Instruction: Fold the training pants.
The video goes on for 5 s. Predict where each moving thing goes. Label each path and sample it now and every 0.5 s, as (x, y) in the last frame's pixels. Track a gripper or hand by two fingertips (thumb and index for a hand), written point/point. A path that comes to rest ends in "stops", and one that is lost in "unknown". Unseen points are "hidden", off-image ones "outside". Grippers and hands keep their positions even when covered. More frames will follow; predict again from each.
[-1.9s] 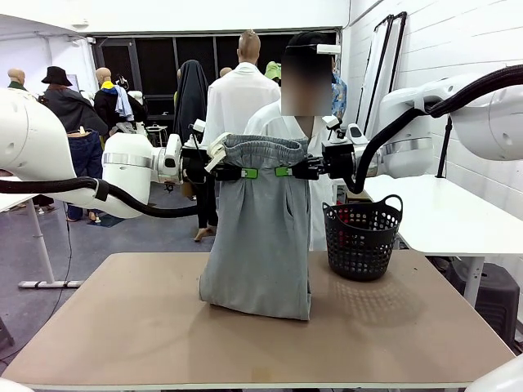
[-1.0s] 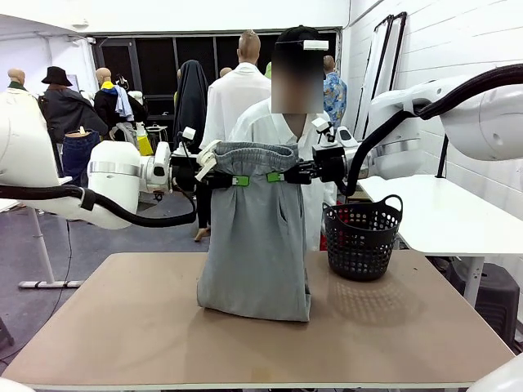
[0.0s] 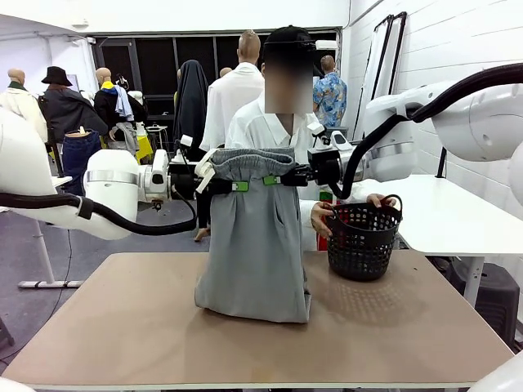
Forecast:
grey training pants: (254, 239) (256, 221) (255, 210) (256, 212) (254, 198) (253, 194) (250, 205) (249, 221) (249, 237) (249, 241) (249, 249)
black perforated basket: (362, 240) (376, 209) (397, 188) (412, 189) stops
hand on the left: (331, 205)/(333, 213) (360, 188)/(367, 200) (405, 172)/(408, 182) (428, 173)/(431, 182) (433, 177)/(435, 186) (372, 222)/(370, 231) (347, 243)/(345, 251) outside outside outside outside
hand on the right: (379, 207)/(393, 204) (376, 180)/(386, 178) (386, 163)/(389, 167) (401, 165)/(402, 169) (399, 164)/(399, 170) outside outside outside outside outside outside
robot's left gripper: (249, 186)/(248, 185) (256, 162)/(255, 162) (252, 150)/(252, 150) (251, 153)/(250, 153) (252, 141)/(251, 141) (252, 136)/(252, 136) (248, 149)/(248, 149) (247, 167)/(247, 167) (244, 197)/(244, 197) (245, 206)/(245, 206) (244, 213)/(243, 213)
robot's right gripper: (264, 178)/(264, 179) (261, 157)/(261, 158) (259, 145)/(260, 146) (261, 147)/(262, 149) (264, 137)/(264, 139) (263, 134)/(263, 135) (263, 151)/(263, 152) (261, 167)/(262, 168) (264, 191)/(264, 191) (264, 198)/(264, 198) (264, 205)/(264, 205)

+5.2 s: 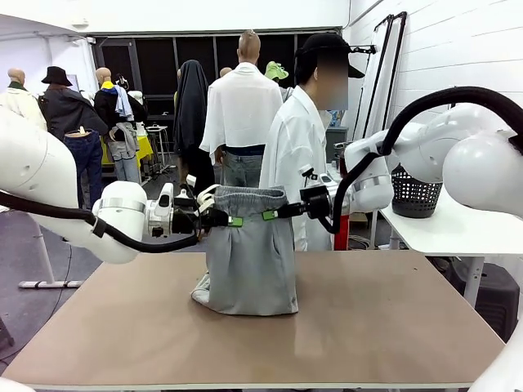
grey training pants: (248, 254) (246, 269) (246, 275) (246, 279) (246, 281) (246, 283) stops
robot's left gripper: (242, 223)/(242, 224) (238, 247)/(238, 248) (237, 261)/(236, 263) (237, 260)/(237, 262) (238, 258)/(237, 260) (241, 259)/(241, 261) (243, 260)/(243, 262) (243, 259)/(243, 261) (244, 259)/(243, 261) (245, 264)/(244, 266) (244, 264)/(244, 267)
robot's right gripper: (263, 216)/(263, 216) (260, 240)/(260, 240) (259, 253)/(260, 253) (259, 254)/(259, 253) (261, 256)/(261, 255) (264, 257)/(264, 256) (264, 259)/(264, 257) (264, 259)/(264, 257) (264, 260)/(264, 258) (265, 264)/(265, 261) (264, 264)/(264, 262)

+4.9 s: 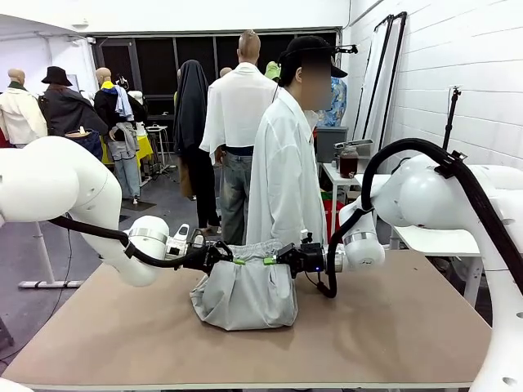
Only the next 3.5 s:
robot's left gripper: (244, 265)/(244, 267) (244, 262)/(244, 264) (245, 261)/(244, 264) (245, 264)/(244, 266) (236, 260)/(233, 271) (224, 245)/(219, 267) (211, 232)/(204, 257) (210, 230)/(202, 255)
robot's right gripper: (264, 265)/(264, 262) (264, 263)/(264, 260) (264, 262)/(264, 260) (264, 264)/(264, 261) (275, 267)/(273, 255) (286, 267)/(281, 247) (294, 254)/(288, 234) (296, 252)/(289, 232)

